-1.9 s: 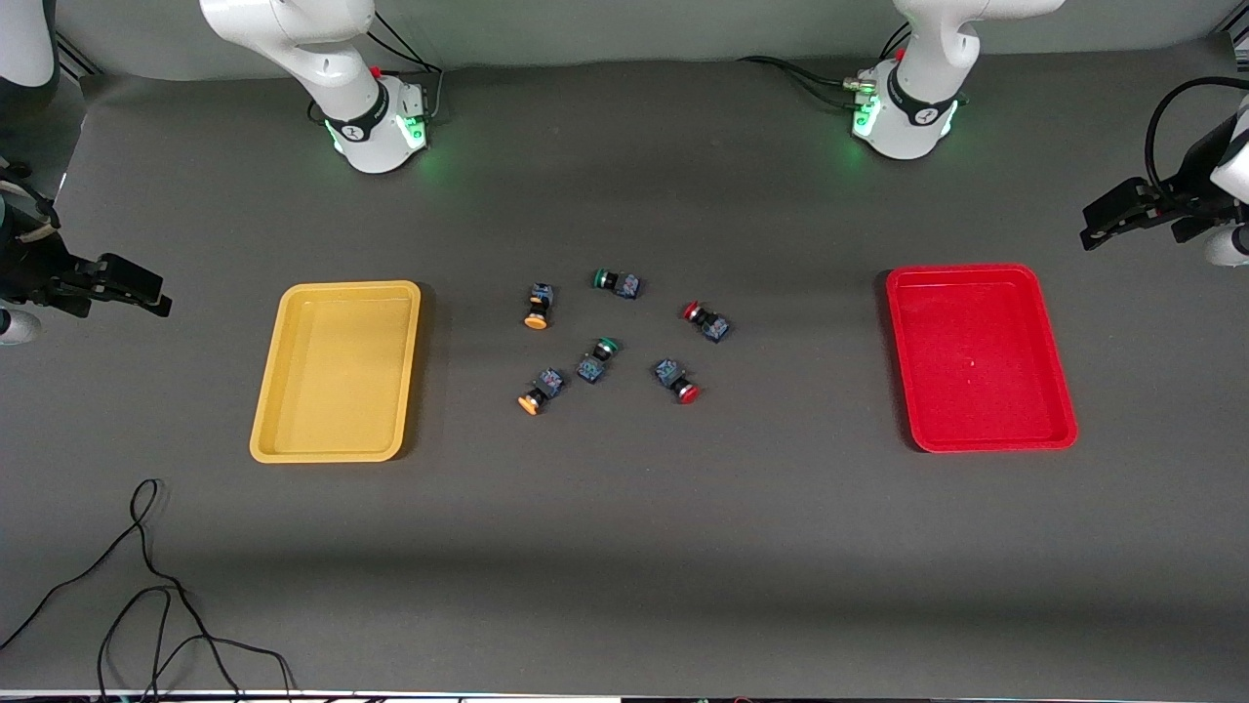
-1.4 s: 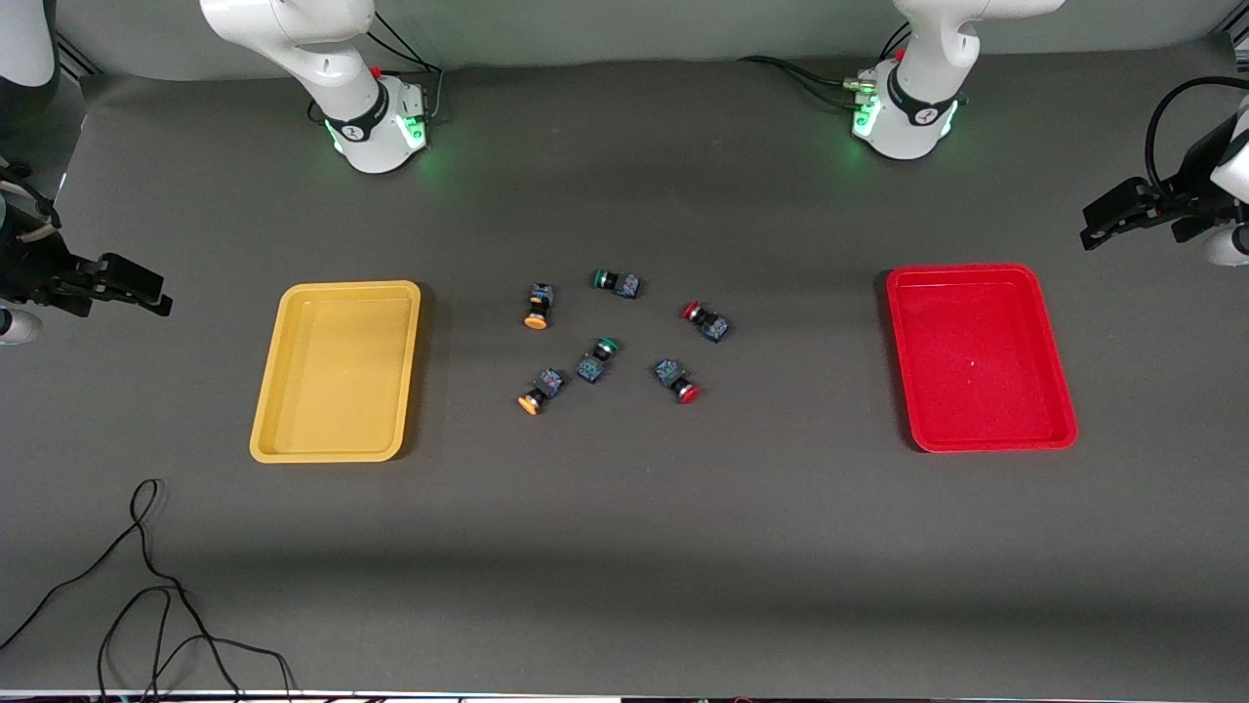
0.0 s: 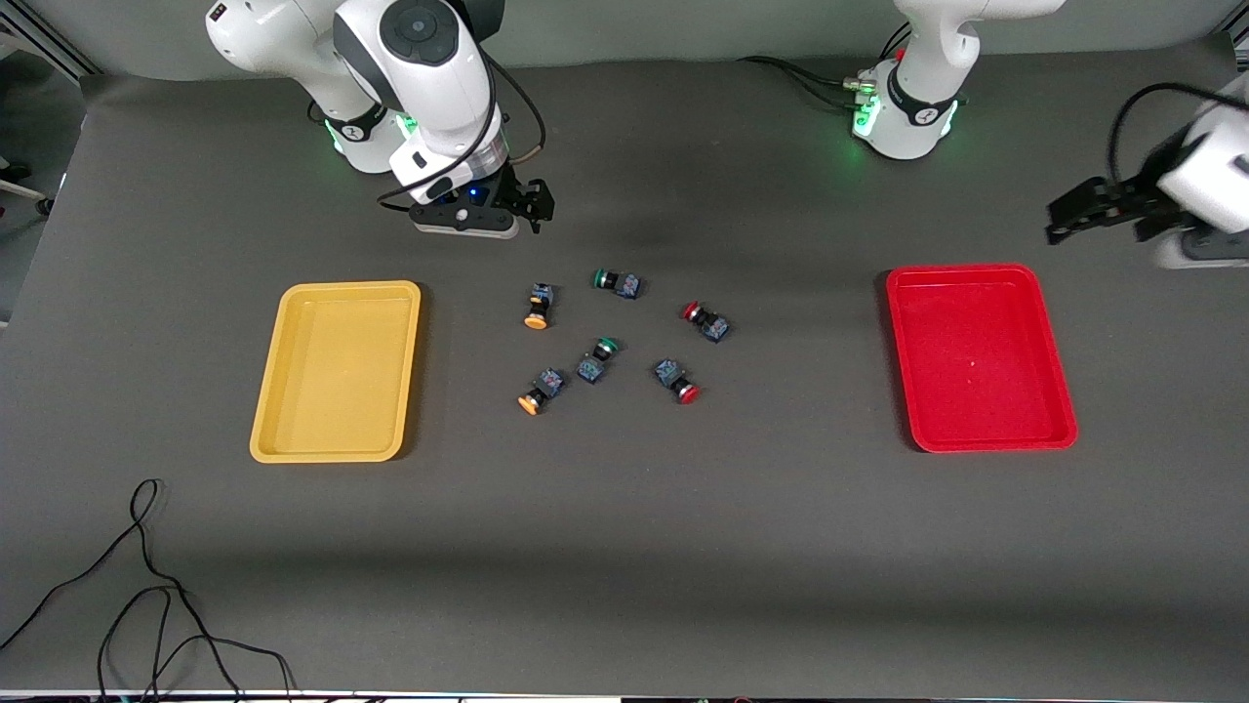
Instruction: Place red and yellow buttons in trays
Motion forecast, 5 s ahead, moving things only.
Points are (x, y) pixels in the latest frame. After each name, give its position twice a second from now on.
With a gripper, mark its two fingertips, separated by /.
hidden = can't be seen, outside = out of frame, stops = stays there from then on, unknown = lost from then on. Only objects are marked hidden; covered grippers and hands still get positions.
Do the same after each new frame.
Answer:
yellow push button: (539, 307) (539, 307) (539, 307) (539, 307) (539, 307) (455, 318) (318, 345) (289, 362) (311, 371) stops
red push button: (706, 320) (706, 320) (706, 320) (706, 320) hidden hidden hidden (902, 307) (945, 311) (957, 321) (943, 332)
robot's left gripper: (1054, 238)/(1136, 234) (932, 266)/(1006, 261) (797, 313)/(858, 293) (720, 337)/(769, 313) (699, 340)/(744, 317) (698, 335)/(738, 313) (709, 329)/(730, 317) (802, 311)/(828, 300) (957, 321)/(989, 313) (956, 334)/(984, 327) (939, 334)/(970, 327)
robot's right gripper: (474, 224)/(533, 230) (486, 268)/(538, 273) (503, 306)/(550, 312) (514, 314)/(547, 318) (528, 318)/(545, 320) (465, 309)/(486, 310) (277, 361)/(298, 359) (293, 368)/(311, 365) (298, 380)/(318, 375) (260, 397)/(311, 385) (295, 381)/(352, 385)

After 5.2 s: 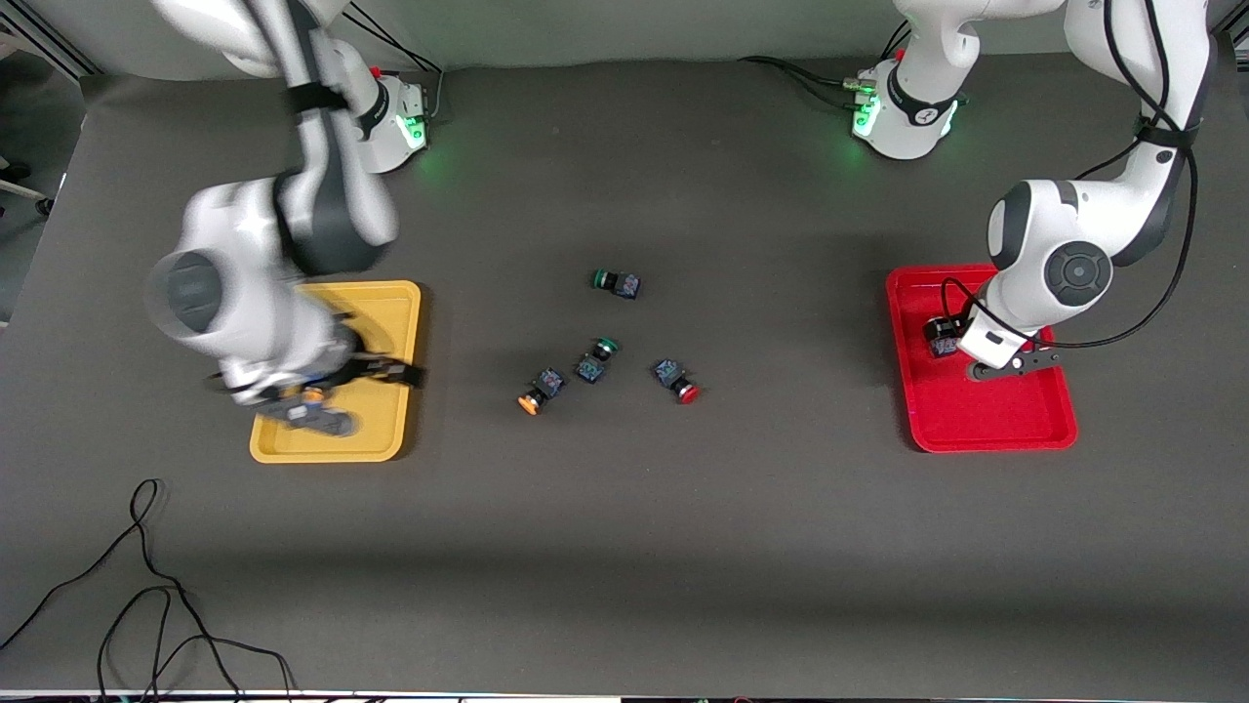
yellow push button: (543, 391) (543, 391) (543, 391) (543, 392) (534, 394) (475, 386) (377, 373) (328, 377) (355, 377) stops
red push button: (675, 381) (675, 381) (675, 381) (675, 381) (675, 381) hidden hidden (899, 372) (986, 338) stops
robot's left gripper: (937, 335)/(980, 325) (923, 337)/(979, 326) (823, 382)/(876, 358) (693, 398)/(732, 363) (673, 406)/(707, 373) (665, 393)/(682, 378) (703, 391)/(721, 377) (901, 384)/(929, 377) (979, 345)/(1006, 340) (968, 343)/(992, 340) (980, 343)/(1020, 338)
robot's right gripper: (361, 367)/(416, 382) (521, 355)/(565, 382) (526, 381)/(564, 409) (531, 383)/(565, 409) (536, 392)/(554, 403) (476, 369)/(499, 378) (354, 376)/(382, 372) (318, 378)/(340, 373) (337, 377)/(364, 373) (308, 388)/(359, 384) (262, 370)/(322, 368)

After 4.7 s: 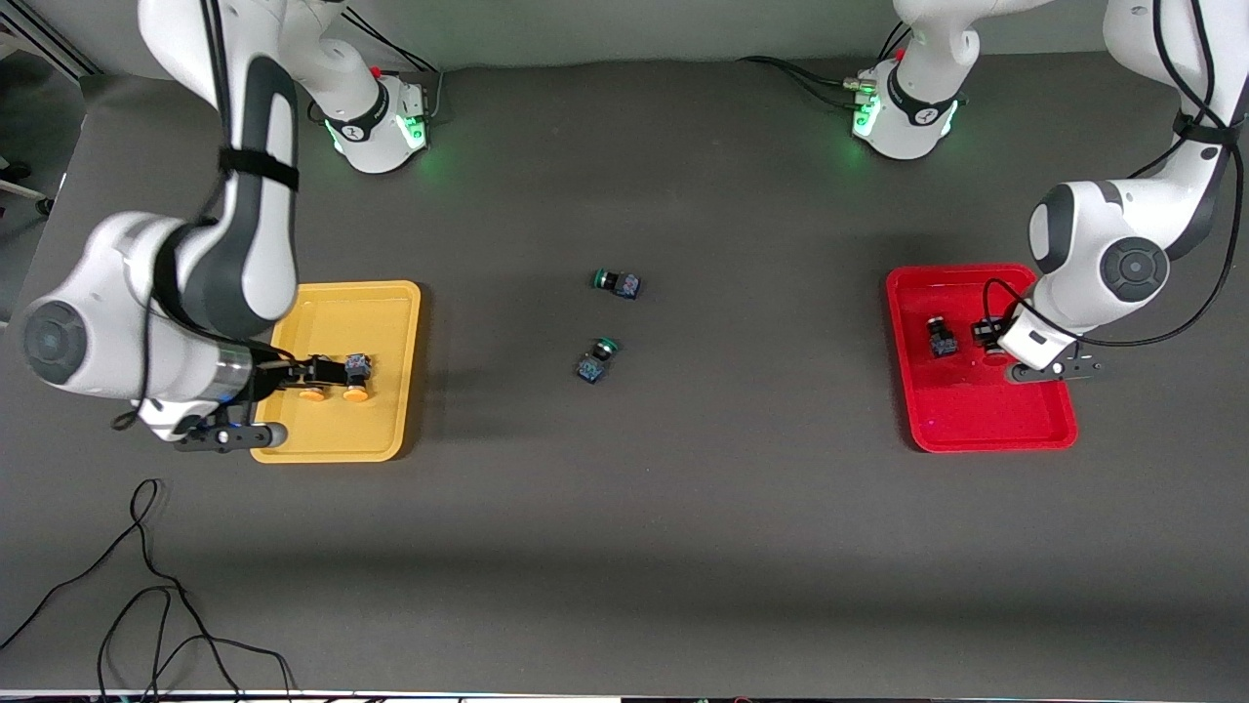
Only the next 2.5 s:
robot's left gripper: (983, 342)/(1006, 339) (987, 342)/(1045, 336) (1036, 348)/(1112, 343) (1020, 332)/(1097, 329) (1045, 299)/(1128, 294) (1045, 296)/(1128, 291)
robot's right gripper: (286, 383)/(342, 380) (238, 355)/(303, 357) (188, 308)/(259, 316) (130, 273)/(198, 282) (103, 274)/(172, 280) (100, 274)/(169, 279)

